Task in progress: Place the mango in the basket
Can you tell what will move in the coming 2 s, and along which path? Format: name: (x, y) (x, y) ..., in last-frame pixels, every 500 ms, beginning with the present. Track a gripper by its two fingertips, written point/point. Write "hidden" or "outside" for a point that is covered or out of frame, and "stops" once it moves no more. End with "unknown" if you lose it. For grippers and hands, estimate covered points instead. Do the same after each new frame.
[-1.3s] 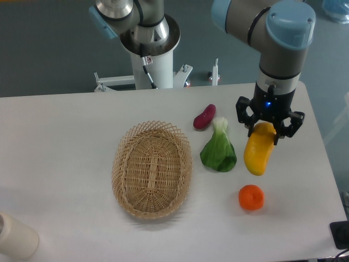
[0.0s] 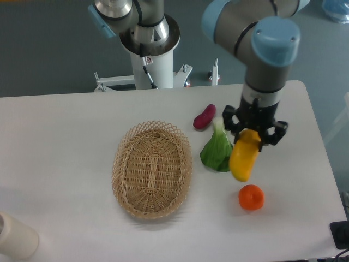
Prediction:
yellow mango: (244, 155) (193, 169) (152, 181) (143, 185) (143, 186)
gripper: (255, 148)/(239, 143) (201, 169)/(186, 166) (162, 173)/(149, 169) (152, 175)/(141, 170) (160, 177)/(136, 167)

